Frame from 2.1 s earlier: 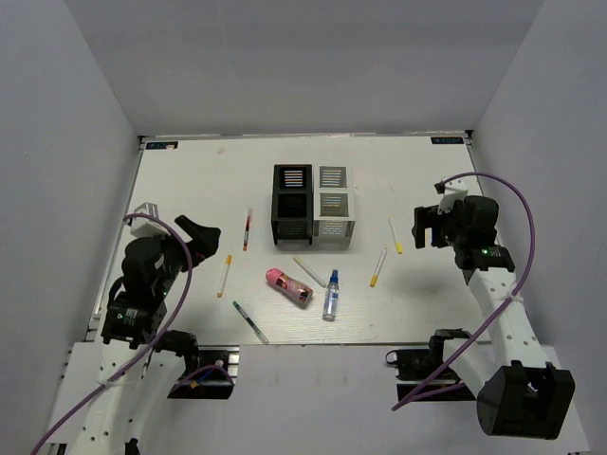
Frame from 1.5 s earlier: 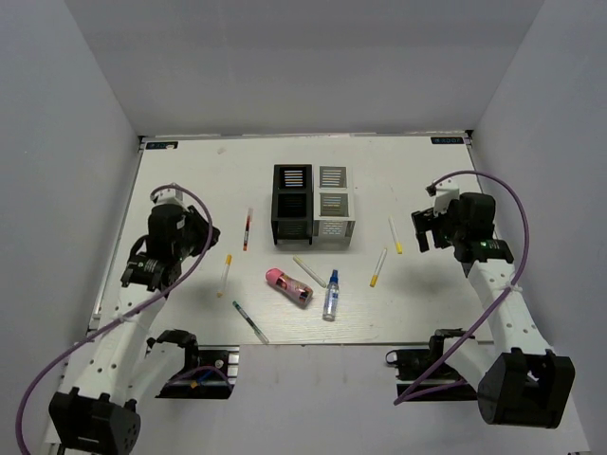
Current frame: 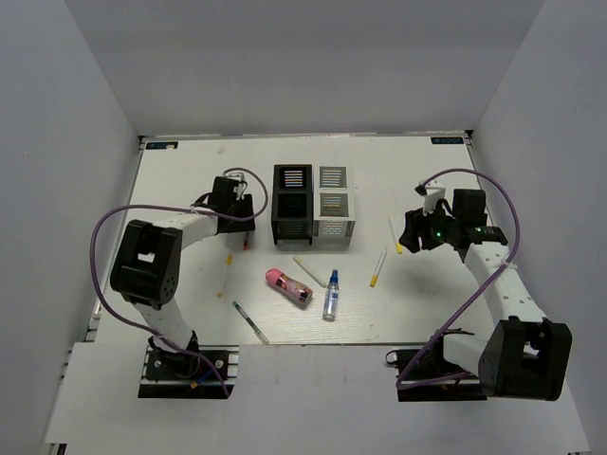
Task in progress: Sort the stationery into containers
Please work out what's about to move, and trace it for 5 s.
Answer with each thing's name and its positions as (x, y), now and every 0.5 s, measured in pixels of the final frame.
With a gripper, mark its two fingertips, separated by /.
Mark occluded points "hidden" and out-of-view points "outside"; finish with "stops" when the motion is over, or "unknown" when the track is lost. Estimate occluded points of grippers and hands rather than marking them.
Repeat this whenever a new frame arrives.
red pen: (248, 229) (245, 229) (245, 229) (248, 213) (275, 168) (296, 156) (303, 161) hidden (298, 183) stops
robot's left gripper: (237, 227)/(254, 226) (238, 229)/(249, 228) (244, 229)/(245, 229) (241, 205)/(241, 205) (282, 161)/(282, 161) (297, 157)/(297, 157) (300, 164)/(301, 164) (286, 164)/(313, 169) (269, 155)/(298, 157) (227, 207)/(253, 202) (193, 209)/(221, 204)
robot's right gripper: (400, 240)/(416, 233) (400, 240)/(417, 233) (401, 239)/(417, 232) (408, 236)/(408, 236) (405, 240)/(405, 240) (405, 241)/(405, 241) (405, 244)/(405, 244) (404, 245)/(405, 245) (384, 252)/(394, 236) (337, 293)/(336, 276) (266, 323)/(268, 303)

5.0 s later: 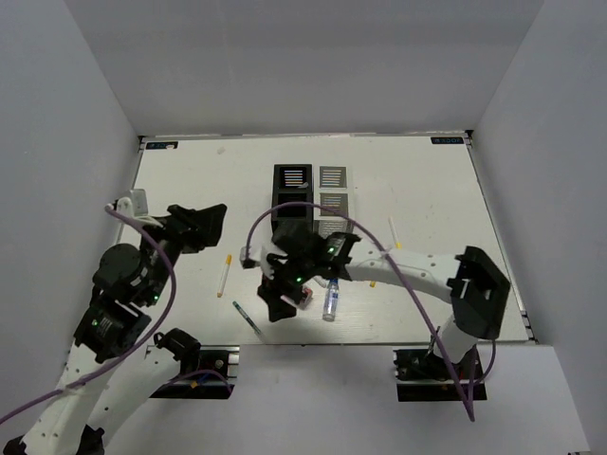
green pen: (250, 322) (250, 322) (250, 322) hidden (254, 283) (265, 190) (287, 141) (280, 164) (279, 168) (282, 172) (286, 176)
robot's left gripper: (196, 208)/(223, 203) (168, 208)/(197, 203) (173, 214)/(202, 208) (175, 228)/(199, 221) (181, 226)/(202, 219) (190, 219)/(212, 213) (214, 240)/(242, 232) (213, 264)/(242, 259) (215, 274)/(244, 266) (215, 282)/(243, 274) (216, 286)/(241, 279)
robot's right gripper: (269, 320)/(271, 300) (233, 326)/(242, 310) (244, 325)/(251, 312) (246, 323)/(247, 321) (248, 286)/(248, 286) (269, 183)/(269, 183) (288, 141)/(288, 141) (280, 165)/(280, 165) (278, 168)/(278, 168) (281, 172)/(288, 159) (318, 129)/(318, 129)

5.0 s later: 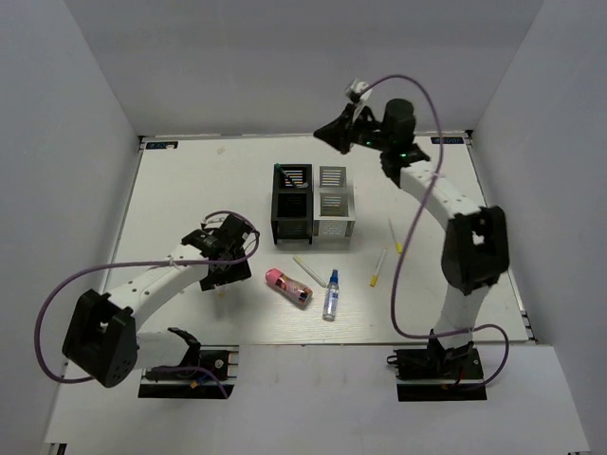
white marker with orange cap: (225, 275) (225, 275) (228, 273) (238, 258) (258, 215) (284, 190) (301, 192) hidden (299, 205) stops
robot's left gripper: (215, 286)/(240, 279) (217, 283)/(239, 277) (221, 277)/(235, 274) (234, 272)/(237, 272) (251, 216)/(253, 215) (287, 186)/(289, 186) (289, 193)/(306, 198) (280, 182)/(308, 188) (261, 247)/(282, 241) (260, 255)/(284, 246) (267, 263)/(293, 255)
robot's right gripper: (313, 133)/(313, 133) (359, 207)/(359, 207) (364, 239)/(364, 239) (363, 266)/(367, 241) (366, 270)/(366, 261) (363, 268)/(363, 268) (362, 273)/(367, 252) (379, 238)/(391, 234) (393, 230)/(405, 227) (394, 231)/(400, 230) (397, 230)/(397, 230)

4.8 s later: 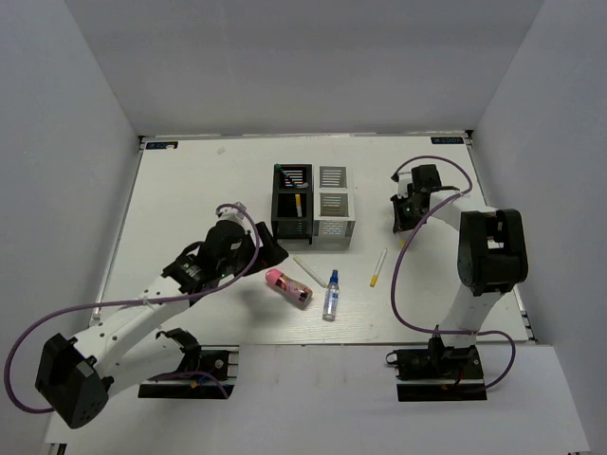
white marker with yellow cap: (396, 232) (395, 232) (353, 169) (311, 186) (282, 191) (286, 203) stops
robot's left gripper: (261, 262)/(286, 254) (272, 267)/(300, 261) (283, 272)/(311, 268) (289, 277)/(318, 274) (297, 273)/(326, 267) (310, 271)/(338, 259) (318, 273)/(334, 261) (309, 280)/(321, 270) (305, 283)/(315, 274) (309, 277)/(315, 272) (310, 279)/(312, 277)
robot's right gripper: (396, 231)/(397, 230) (392, 227)/(393, 227) (352, 167)/(352, 167) (290, 188)/(290, 188) (278, 188)/(278, 187) (287, 182)/(287, 177) (373, 177)/(382, 164) (398, 231)/(403, 227) (405, 238)/(410, 235) (406, 251)/(411, 247) (405, 255)/(412, 250)

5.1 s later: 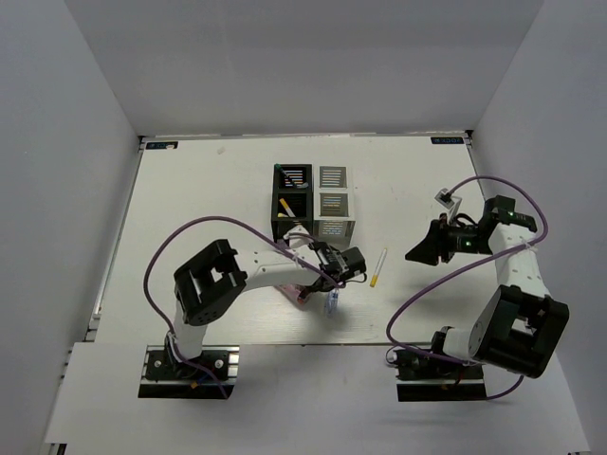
white marker with pale yellow cap: hidden hidden hidden (285, 182) (287, 188) hidden hidden hidden (287, 208) stops
robot's left gripper: (311, 277)/(313, 276) (330, 242)/(333, 241) (294, 199)/(297, 198) (282, 193)/(284, 193) (289, 198)/(291, 197) (280, 205)/(301, 198) (284, 189)/(308, 181) (243, 204)/(266, 193) (227, 247)/(250, 237) (231, 255)/(253, 245) (234, 261)/(255, 251)
robot's right gripper: (405, 255)/(411, 251) (406, 263)/(406, 263) (406, 265)/(406, 265) (406, 265)/(406, 265) (406, 266)/(406, 265) (404, 268)/(408, 265) (403, 265)/(418, 261) (390, 258)/(407, 255) (377, 259)/(393, 260) (378, 260)/(394, 261) (384, 258)/(385, 258)

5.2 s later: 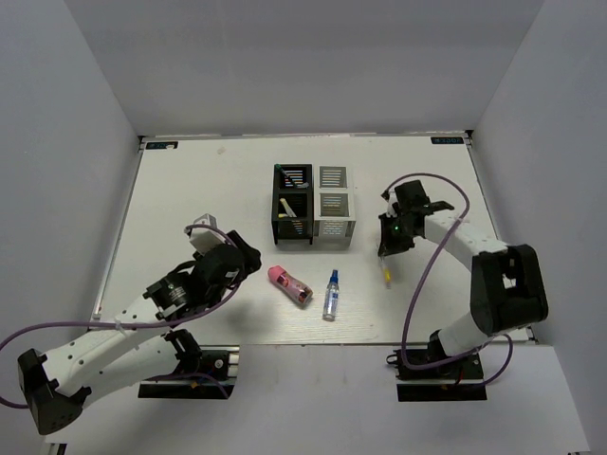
white marker with yellow cap: (384, 264) (352, 202) (293, 189) (284, 198) (291, 206) stops
pink-capped tube: (290, 285) (292, 284) (293, 283) (291, 285) (291, 285) (293, 284) (307, 271) (332, 228) (336, 166) (328, 154) (332, 155)
robot's left gripper: (237, 262)/(258, 252) (250, 274)/(270, 262) (260, 295)/(282, 276) (267, 298)/(285, 273) (278, 296)/(296, 271) (291, 291)/(307, 271) (292, 295)/(304, 282) (329, 224)/(349, 221) (322, 166)/(339, 167) (320, 149)/(337, 149) (324, 157)/(341, 157)
robot's right gripper: (381, 253)/(382, 253) (354, 198)/(354, 197) (285, 183)/(285, 182) (278, 191)/(278, 190) (288, 200)/(289, 180) (333, 207)/(339, 181) (365, 240)/(365, 240) (378, 256)/(379, 255) (376, 261)/(378, 259) stops

